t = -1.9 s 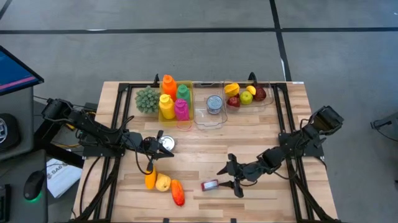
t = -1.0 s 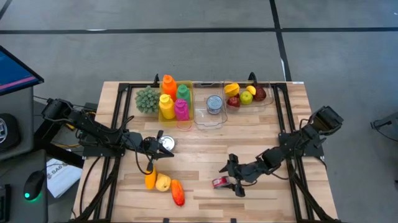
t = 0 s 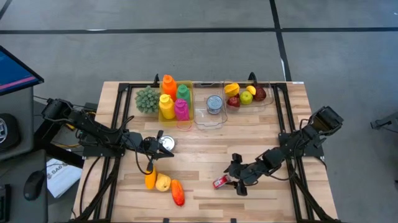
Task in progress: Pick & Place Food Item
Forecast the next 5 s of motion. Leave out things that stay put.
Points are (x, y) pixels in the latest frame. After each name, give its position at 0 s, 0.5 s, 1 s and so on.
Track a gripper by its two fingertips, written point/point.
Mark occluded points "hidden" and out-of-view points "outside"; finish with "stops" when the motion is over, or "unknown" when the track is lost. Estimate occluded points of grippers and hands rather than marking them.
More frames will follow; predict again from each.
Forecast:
small red can: (222, 181) (217, 181) (214, 181) (214, 181) (213, 169) (213, 134) (212, 113) (206, 111) (202, 113) stops
robot's right gripper: (225, 184)/(224, 173) (221, 186)/(220, 176) (212, 189)/(211, 179) (210, 185)/(210, 180) (206, 180)/(206, 175) (205, 137)/(207, 132) (206, 109)/(208, 106) (202, 111)/(204, 109) (196, 114)/(199, 112) (195, 114)/(201, 108) (206, 105)/(208, 100)

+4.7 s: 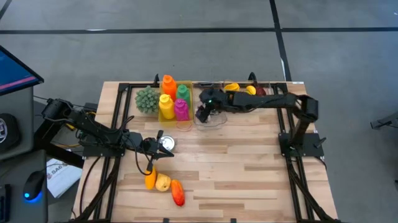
yellow-orange mango: (150, 177) (150, 177) (150, 177) (150, 177) (150, 177) (150, 177) (150, 177) (150, 177) (150, 177) (151, 178) (158, 169)
robot's left gripper: (174, 156)/(174, 156) (174, 156)/(174, 156) (174, 156)/(174, 156) (174, 155)/(174, 155) (173, 153)/(173, 153) (155, 166)/(155, 166) (150, 169)/(152, 171) (146, 166)/(155, 174) (139, 165)/(151, 172) (143, 168)/(154, 175) (146, 173)/(155, 178)
robot's right gripper: (198, 108)/(203, 102) (213, 111)/(214, 108) (227, 131)/(227, 130) (223, 140)/(224, 140) (221, 135)/(221, 135) stops

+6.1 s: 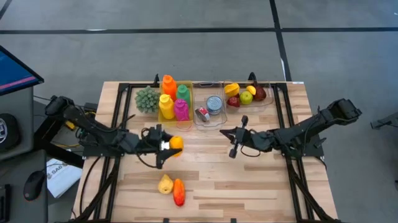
yellow-orange mango: (176, 146) (182, 142) (187, 138) (192, 134) (192, 135) (192, 135) (195, 133) (222, 104) (243, 85) (252, 79) (248, 82)
robot's left gripper: (180, 140)/(181, 150) (195, 129)/(194, 140) (196, 128)/(196, 138) (196, 128)/(196, 138) (196, 128)/(196, 138) (196, 125)/(196, 138) (190, 115)/(191, 132) (181, 110)/(182, 126) stops
robot's right gripper: (220, 131)/(220, 131) (215, 128)/(216, 128) (211, 139)/(212, 128) (192, 142)/(194, 129) (185, 144)/(186, 134) (186, 143)/(186, 134) (189, 142)/(189, 133) (217, 109)/(222, 102) (238, 93)/(245, 89) (248, 88)/(257, 85) (248, 89)/(259, 85)

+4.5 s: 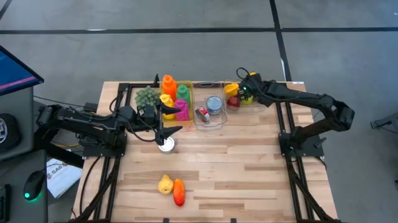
yellow-orange mango: (252, 79) (248, 82) (245, 85) stops
yellow pear: (165, 185) (165, 185) (165, 185) (165, 185) (165, 185) (165, 185) (165, 185) (165, 186) (166, 186) (163, 186) (168, 177)
robot's left gripper: (181, 111)/(182, 127) (181, 111)/(182, 127) (181, 111)/(182, 127) (181, 111)/(182, 127) (181, 137)/(179, 152) (175, 156)/(170, 172) (171, 170)/(166, 186) (170, 179)/(166, 194) (170, 181)/(167, 196) (168, 181)/(166, 194) (174, 171)/(172, 184)
robot's right gripper: (248, 88)/(257, 85) (248, 89)/(259, 85) (239, 92)/(250, 87) (224, 113)/(232, 103) (223, 128)/(229, 116) (222, 127)/(228, 116) (222, 127)/(228, 116) (221, 127)/(228, 117) (213, 133)/(220, 123) (214, 131)/(221, 120) (217, 128)/(224, 117)

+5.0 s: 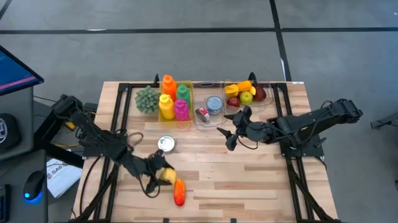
yellow pear: (168, 177) (167, 149) stops
robot's left gripper: (174, 171)/(172, 184) (172, 144)/(171, 156) (174, 140)/(171, 151) (174, 140)/(170, 150) (173, 140)/(169, 151) (174, 140)/(170, 151) (174, 139)/(169, 151) (174, 138)/(169, 150) (174, 139)/(169, 151) (174, 138)/(170, 149) (173, 139)/(167, 151)
robot's right gripper: (217, 128)/(224, 117) (212, 142)/(213, 127) (193, 148)/(194, 133) (176, 156)/(178, 141) (167, 154)/(170, 139) (166, 152)/(169, 137) (166, 151)/(168, 136) (166, 150)/(168, 135) (165, 153)/(167, 133) (165, 155)/(166, 139) (165, 155)/(166, 139)

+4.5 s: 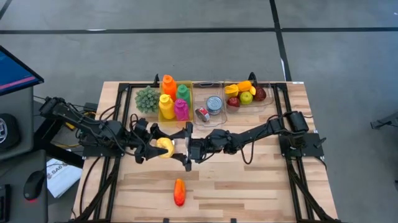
yellow pear: (165, 147) (165, 148) (166, 149) (194, 123) (222, 97) (251, 71) (251, 81) (252, 90) (252, 97) stops
robot's left gripper: (174, 138)/(170, 149) (173, 139)/(167, 151) (168, 136)/(160, 149) (162, 135)/(155, 148) (168, 133)/(165, 148) stops
robot's right gripper: (165, 155)/(166, 139) (165, 155)/(166, 139) (166, 155)/(167, 139) (182, 137)/(188, 121) (224, 92)/(237, 81) (244, 75)/(258, 70) (245, 83)/(257, 78) (249, 88)/(259, 83) (250, 90)/(260, 85) (248, 96)/(258, 88) (248, 96)/(260, 87)

